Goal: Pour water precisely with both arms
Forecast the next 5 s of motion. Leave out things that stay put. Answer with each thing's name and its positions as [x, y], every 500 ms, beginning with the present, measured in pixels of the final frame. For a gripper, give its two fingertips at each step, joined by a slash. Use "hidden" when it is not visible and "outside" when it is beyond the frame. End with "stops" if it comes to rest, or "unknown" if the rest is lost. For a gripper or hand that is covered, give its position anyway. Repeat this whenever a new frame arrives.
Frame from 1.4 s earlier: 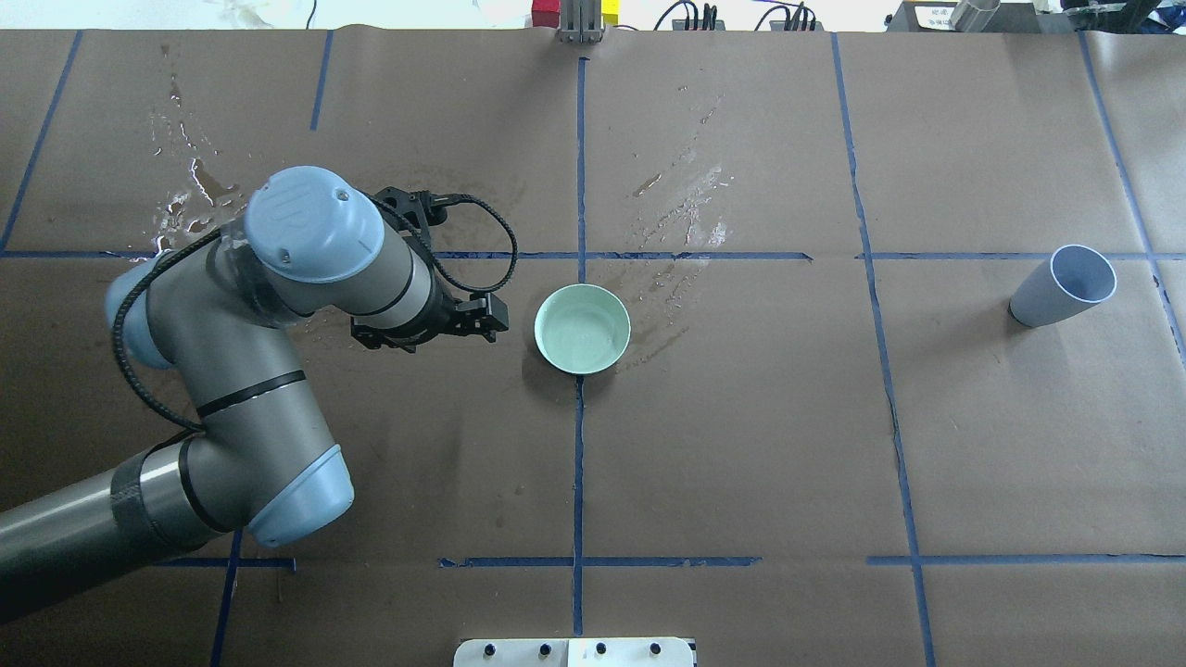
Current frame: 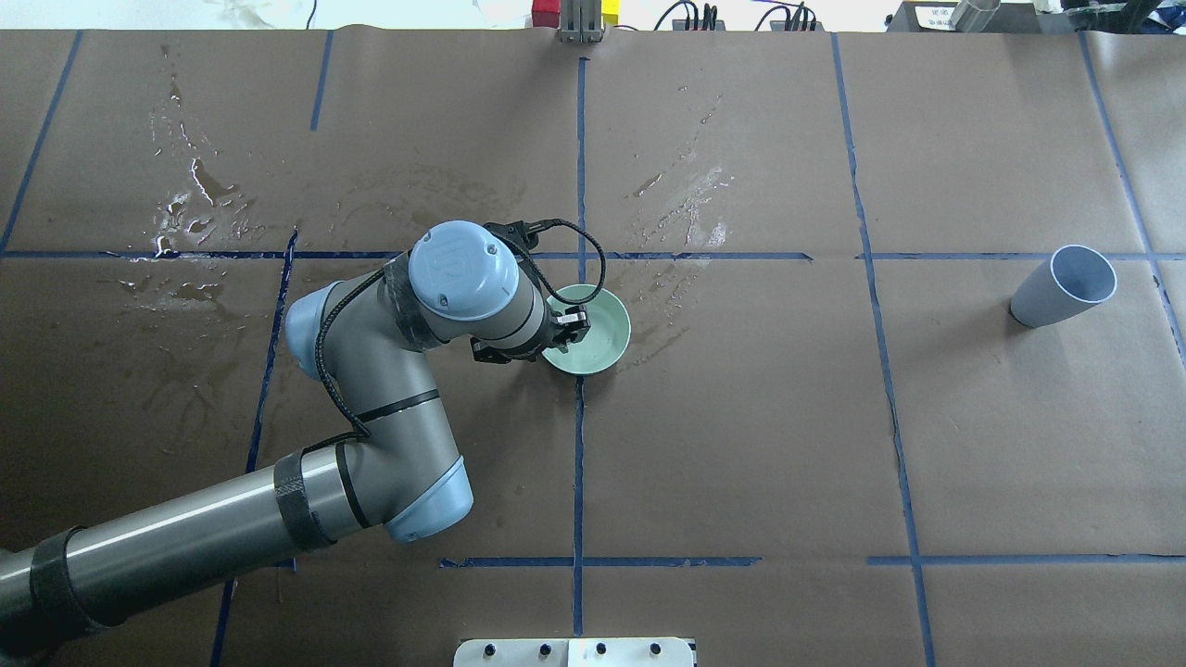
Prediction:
pale green bowl: [582, 328] [540, 310] [498, 291] [413, 276] [221, 271] [127, 319] [116, 337] [115, 347] stops
robot's left gripper: [531, 355]/[555, 348] [543, 353]/[545, 353] [521, 325]/[523, 325] [388, 284]/[390, 284] [185, 270]/[187, 270] [84, 317]/[85, 317] [68, 336]/[70, 336] [59, 342]/[72, 343] [35, 330]/[85, 334] outside/[29, 301] outside

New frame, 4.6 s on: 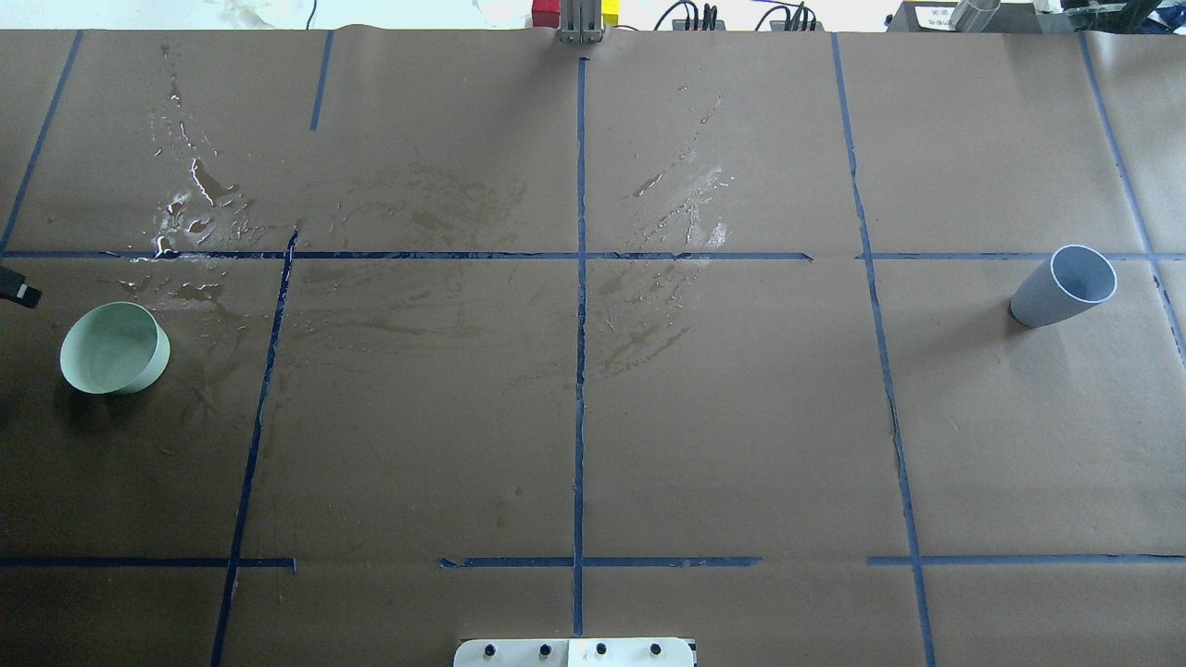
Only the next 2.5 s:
robot's left gripper: outside/[13, 297] outside outside outside outside outside

